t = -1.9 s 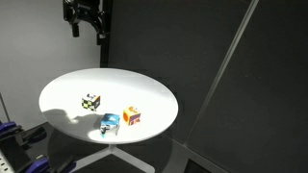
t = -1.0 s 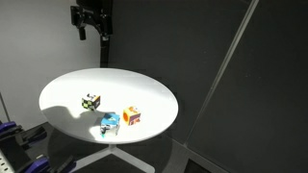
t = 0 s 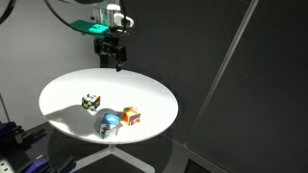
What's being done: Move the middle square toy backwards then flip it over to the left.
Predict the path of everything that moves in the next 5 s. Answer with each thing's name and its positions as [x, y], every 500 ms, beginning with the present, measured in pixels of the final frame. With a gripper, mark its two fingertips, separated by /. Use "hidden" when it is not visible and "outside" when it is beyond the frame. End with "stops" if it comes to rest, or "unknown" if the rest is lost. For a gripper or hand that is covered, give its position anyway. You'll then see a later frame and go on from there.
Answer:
gripper: [118, 71]/[103, 65] [121, 77]/[107, 71] [121, 77]/[107, 71] [117, 88]/[103, 81] [115, 97]/[99, 92] [116, 106]/[100, 102] [117, 113]/[101, 109] [118, 117]/[102, 114] [121, 118]/[104, 116] [120, 117]/[103, 117] [118, 117]/[102, 117]

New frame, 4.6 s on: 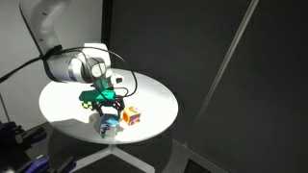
blue and white patterned soft cube: [110, 125] [110, 125] [110, 125] [110, 125] [111, 126] [114, 120] [118, 113] [121, 107] [123, 102] [121, 102] [119, 101]
gripper: [119, 117]/[103, 117] [118, 117]/[102, 117] [117, 118]/[100, 119] [116, 121]/[100, 122] [114, 124]/[104, 124] [113, 122]/[109, 122] [115, 114]/[113, 114] [120, 104]/[118, 104] [122, 99]/[120, 99] [119, 100]/[118, 100] [117, 99]/[115, 99]

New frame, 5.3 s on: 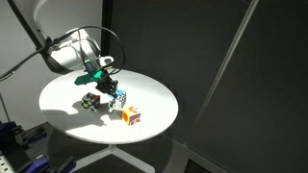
blue and white patterned soft cube: [118, 100] [118, 99] [117, 100] [116, 103] [116, 104] [114, 107] [113, 110] [111, 113] stops
gripper: [116, 98]/[114, 98] [116, 97]/[115, 98] [116, 99]/[114, 99] [115, 101]/[113, 101] [114, 102]/[113, 102] [116, 101]/[111, 103] [118, 99]/[107, 102] [116, 99]/[104, 102] [114, 99]/[100, 100] [111, 104]/[97, 102] [112, 102]/[98, 99]

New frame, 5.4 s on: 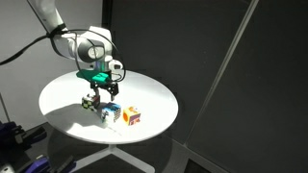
gripper: [112, 101]/[98, 97] [115, 103]/[101, 98] [116, 108]/[103, 104] [119, 110]/[106, 105] [121, 111]/[108, 106] [122, 112]/[108, 107] stops

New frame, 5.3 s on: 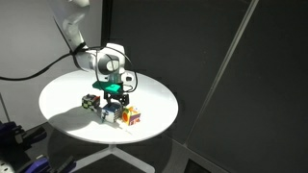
gripper: [123, 111]/[110, 107] [123, 111]/[110, 107] [123, 110]/[110, 107] [122, 110]/[109, 107] [121, 109]/[107, 107] [117, 109]/[104, 107] [114, 109]/[100, 108] [108, 110]/[95, 109] [101, 105]/[87, 104] [91, 102]/[77, 99] [85, 99]/[72, 94]

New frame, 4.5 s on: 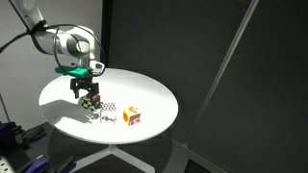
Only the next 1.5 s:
gripper: [92, 103]/[78, 99] [85, 99]/[72, 94] [85, 98]/[72, 93] unknown

